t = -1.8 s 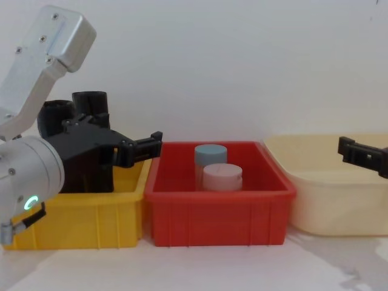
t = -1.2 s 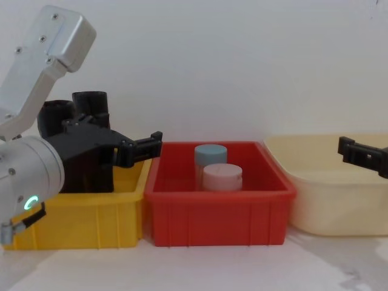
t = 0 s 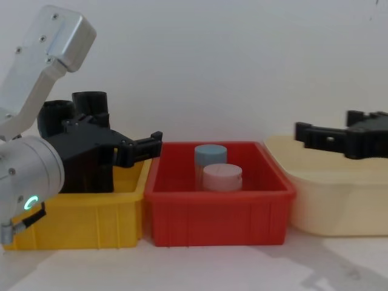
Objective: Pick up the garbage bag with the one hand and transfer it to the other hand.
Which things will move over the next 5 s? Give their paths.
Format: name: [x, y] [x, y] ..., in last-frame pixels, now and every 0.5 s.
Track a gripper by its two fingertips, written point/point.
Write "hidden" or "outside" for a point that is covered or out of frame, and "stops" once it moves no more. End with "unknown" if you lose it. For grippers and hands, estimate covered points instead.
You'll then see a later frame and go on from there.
pink-lidded toothpick jar: [222, 197] [222, 197] [222, 197] [221, 197] [219, 197] [217, 197] [235, 161] [265, 103] [323, 78] [355, 109] [367, 146]
robot's right gripper: [298, 130]/[346, 115] [248, 140]/[292, 121] [217, 153]/[259, 131] [197, 174]/[236, 150] [191, 184]/[229, 162] [195, 182]/[220, 167] [202, 159]/[228, 144] [240, 84]/[268, 71] [305, 50]/[335, 38] [338, 93]/[367, 80] [334, 116]/[373, 96]

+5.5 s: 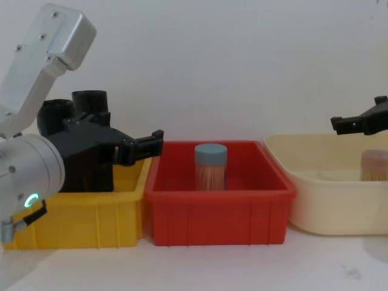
black garbage bag roll: [64, 161] [64, 161] [64, 161] [64, 161] [64, 161] [64, 161] [64, 161] [64, 160] [68, 141] [93, 83] [135, 65]
robot's left gripper: [113, 112]/[163, 131] [119, 102]/[171, 116] [88, 103]/[145, 113] [37, 101]/[98, 108] [28, 93]/[86, 99] [29, 101]/[84, 103] [38, 120]/[87, 120] [51, 126]/[79, 126] [56, 108]/[78, 108] [75, 33]/[94, 30] [118, 27]/[136, 21]

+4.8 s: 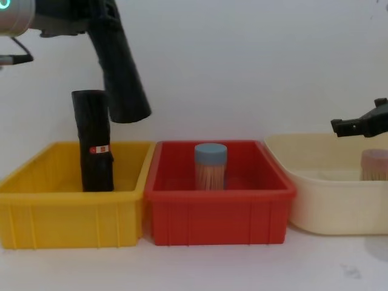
black garbage bag roll: [117, 60] [162, 73] [188, 71] [209, 69] [215, 66] [217, 64] [217, 64] [217, 64] [216, 64] [213, 65] [230, 62]
robot's left gripper: [97, 21]/[116, 16] [149, 42]/[166, 35] [182, 40]/[198, 33] [197, 33]/[213, 27] [202, 31]/[218, 24] [204, 30]/[220, 24] [204, 30]/[220, 23] [204, 30]/[220, 23] [204, 30]/[220, 23] [200, 32]/[226, 21] [192, 34]/[235, 18]
robot's right gripper: [334, 125]/[375, 103] [334, 125]/[375, 103] [334, 125]/[375, 103] [334, 125]/[374, 103] [318, 112]/[357, 91] [282, 91]/[318, 73] [235, 99]/[269, 82] [205, 101]/[238, 85] [187, 96]/[218, 83] [188, 92]/[207, 84] [205, 84]/[223, 76]

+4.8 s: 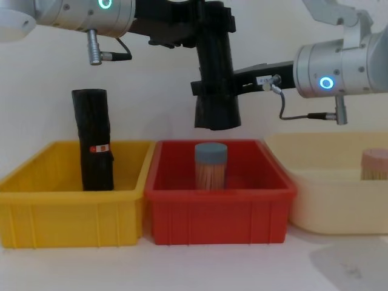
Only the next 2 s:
black garbage bag roll: [215, 65] [253, 56] [275, 97] [297, 139] [308, 156]
robot's right gripper: [193, 89]/[212, 82] [232, 79]/[251, 71] [281, 104]/[299, 94] [285, 132]/[307, 116] [284, 144]/[313, 121]

